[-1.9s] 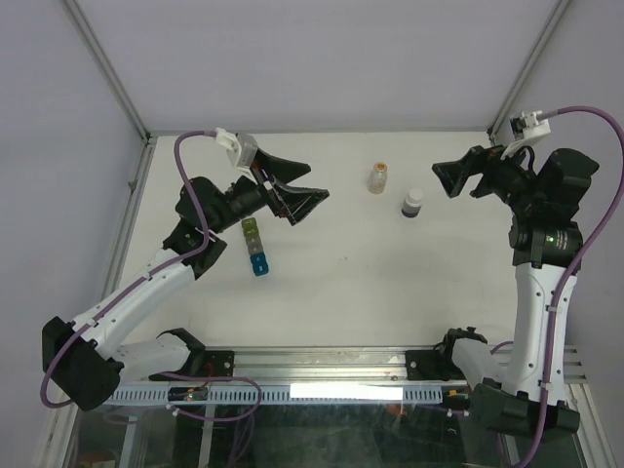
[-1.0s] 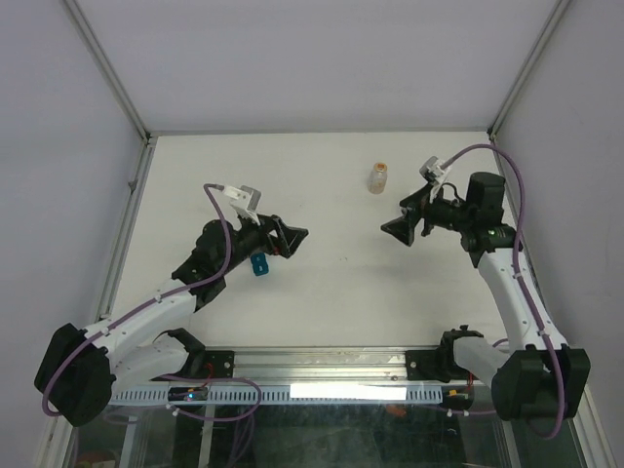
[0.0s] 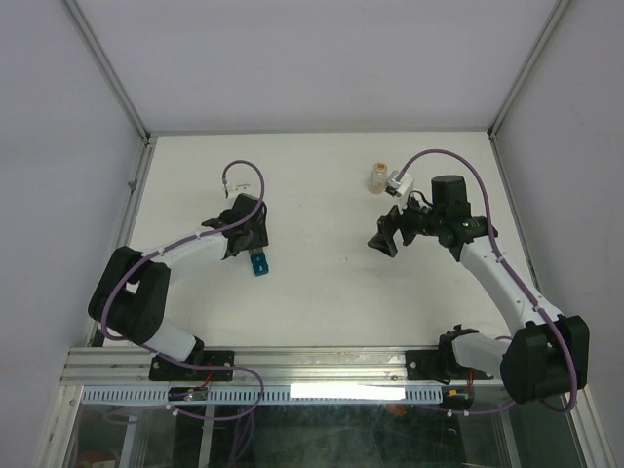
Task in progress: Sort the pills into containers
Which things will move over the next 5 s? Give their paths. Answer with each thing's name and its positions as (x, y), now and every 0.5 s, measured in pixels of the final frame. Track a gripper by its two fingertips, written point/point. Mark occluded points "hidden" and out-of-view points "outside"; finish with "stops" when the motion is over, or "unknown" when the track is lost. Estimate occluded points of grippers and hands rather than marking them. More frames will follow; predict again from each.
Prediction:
multicoloured pill organizer: (254, 247) (259, 245) (322, 253) (334, 258) (345, 263) (347, 264) stops
robot's left gripper: (242, 242)/(261, 239) (254, 242)/(266, 241) (319, 247)/(329, 254) (345, 251)/(356, 268) (321, 233)/(344, 259) (304, 261)/(322, 289) (314, 267)/(327, 296) (316, 271)/(327, 295) (320, 272)/(329, 291) (321, 271)/(331, 289) (323, 271)/(331, 285)
robot's right gripper: (368, 242)/(385, 218) (368, 243)/(385, 219) (376, 236)/(394, 213) (392, 225)/(413, 204) (389, 229)/(408, 205) (374, 271)/(373, 233) (353, 280)/(342, 250) (343, 284)/(331, 259) (338, 286)/(328, 266) (336, 281)/(329, 267) (333, 280)/(328, 267)

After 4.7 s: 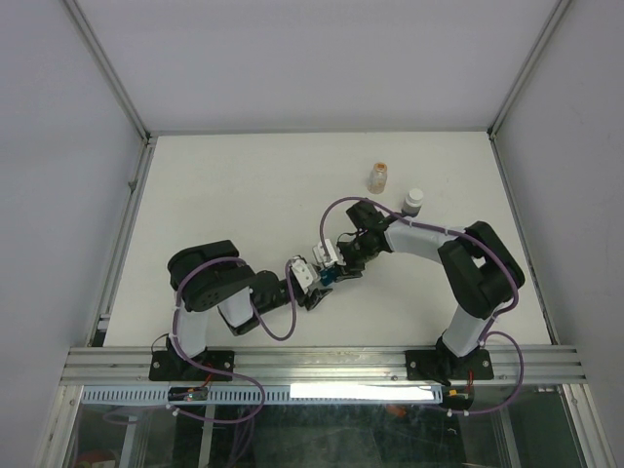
robot's left gripper: (320, 269)/(332, 289) (324, 273)/(330, 283) (326, 276)/(332, 287) (327, 277)/(332, 288) (327, 277)/(332, 288) (328, 278)/(333, 289) (328, 278)/(333, 289) (318, 275)/(329, 297) (322, 261)/(336, 284) (344, 234)/(362, 256) (382, 194)/(406, 208)
robot's right gripper: (334, 280)/(329, 267) (334, 280)/(328, 267) (337, 282)/(332, 269) (338, 282)/(331, 266) (335, 270)/(332, 255) (331, 260)/(330, 248) (330, 263)/(330, 246) (338, 252)/(338, 231) (364, 228)/(367, 207) (408, 203)/(420, 187) (430, 194)/(451, 186)

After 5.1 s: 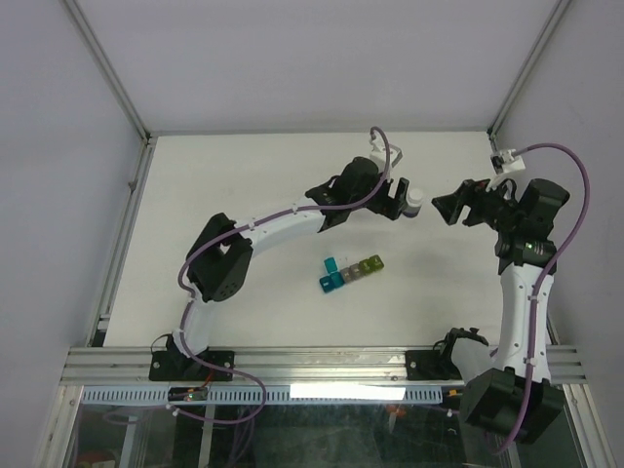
clear pill bottle with orange top: hidden hidden (377, 178) (377, 178) (377, 182) (377, 187) (379, 193) (386, 193) (387, 195) (385, 203) (386, 205)
robot's left gripper: (381, 191)/(406, 204) (352, 145)/(376, 154) (360, 162)/(381, 174) (368, 164)/(386, 174) (374, 177)/(384, 183) (364, 174)/(374, 184) (380, 193)/(388, 197) (387, 195)/(396, 197) (387, 196)/(396, 198) (380, 197)/(391, 200) (383, 200)/(390, 202)
robot's right gripper: (434, 198)/(457, 193) (436, 202)/(458, 198) (428, 207)/(449, 200) (426, 209)/(445, 202) (424, 211)/(442, 203) (395, 229)/(407, 200) (384, 217)/(400, 189) (384, 209)/(398, 191) (384, 210)/(395, 195) (384, 219)/(393, 204) (382, 223)/(395, 202)

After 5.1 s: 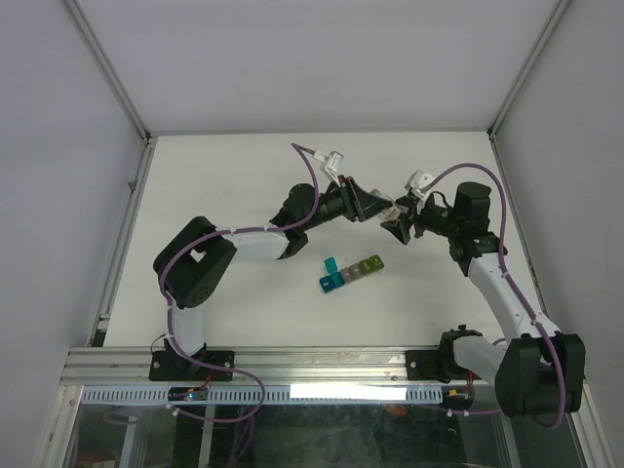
clear pill bottle with orange top: (386, 206) (387, 203) (387, 209) (382, 225) (377, 242) (376, 245) (376, 247) (378, 243) (382, 233) (380, 228) (388, 198)
robot's left gripper: (384, 200)/(391, 202) (386, 199)/(393, 200) (373, 199)/(384, 207) (339, 194)/(339, 218) (358, 217)/(357, 255) (363, 225)/(361, 251) (365, 234)/(363, 252) (366, 235)/(364, 249) (369, 220)/(375, 227) (350, 202)/(365, 227) (371, 134)/(374, 166)
robot's right gripper: (381, 222)/(395, 201) (380, 217)/(392, 199) (381, 222)/(390, 207) (381, 238)/(386, 221) (375, 257)/(376, 239) (374, 261)/(374, 243) (374, 261)/(374, 243) (374, 260)/(375, 242) (377, 246)/(381, 228) (374, 249)/(377, 230) (385, 207)/(388, 188)

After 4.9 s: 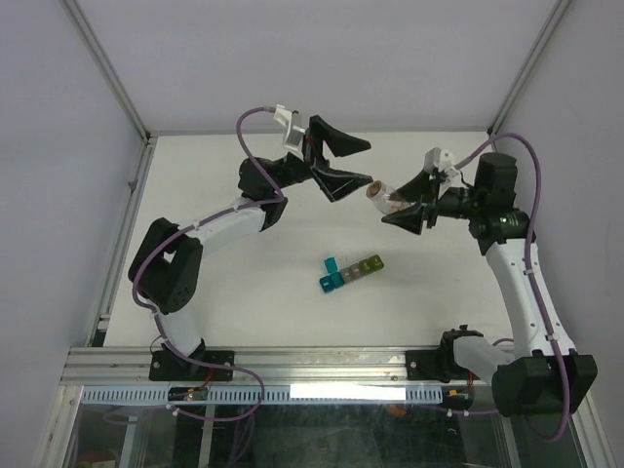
clear pill bottle with orange top: (387, 198) (391, 196) (391, 197) (391, 198) (395, 195) (398, 191) (398, 192) (395, 198) (393, 203) (391, 200) (388, 198)
robot's left gripper: (369, 144)/(371, 176) (373, 160)/(372, 183) (383, 179)/(377, 200) (385, 183)/(380, 201) (387, 186)/(384, 198) (388, 178)/(395, 185) (374, 165)/(384, 188) (384, 170)/(383, 195) (395, 184)/(393, 200) (395, 183)/(396, 193) (382, 174)/(391, 176)
robot's right gripper: (382, 216)/(386, 198) (387, 214)/(389, 198) (387, 214)/(389, 198) (386, 216)/(388, 201) (386, 217)/(388, 202) (389, 208)/(398, 193) (389, 213)/(395, 197) (386, 222)/(388, 205) (385, 222)/(388, 206) (385, 217)/(388, 202) (378, 213)/(387, 199)

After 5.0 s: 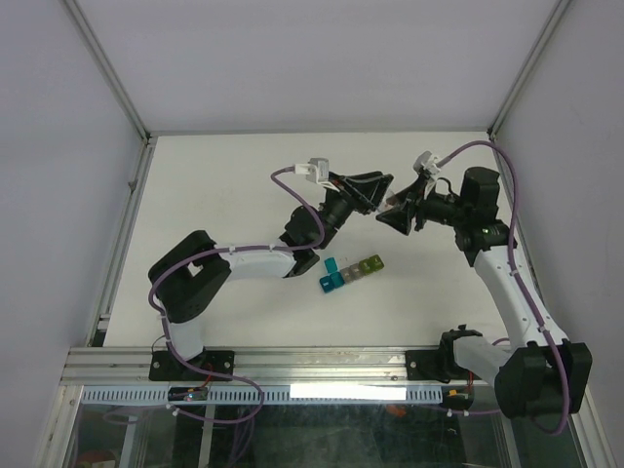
robot's left gripper: (382, 174)/(391, 176) (359, 154)/(365, 169) (390, 179)/(388, 192) (394, 184)/(392, 199) (394, 188)/(395, 196) (378, 178)/(386, 179) (353, 162)/(369, 180) (383, 177)/(380, 200) (396, 189)/(393, 209) (398, 189)/(397, 201) (392, 180)/(394, 186)
robot's right gripper: (379, 213)/(387, 199) (386, 220)/(389, 204) (386, 225)/(388, 209) (387, 223)/(389, 207) (385, 221)/(388, 206) (378, 212)/(388, 198) (388, 213)/(394, 199) (386, 229)/(387, 213) (382, 228)/(384, 214) (381, 227)/(383, 212) (378, 218)/(384, 205)

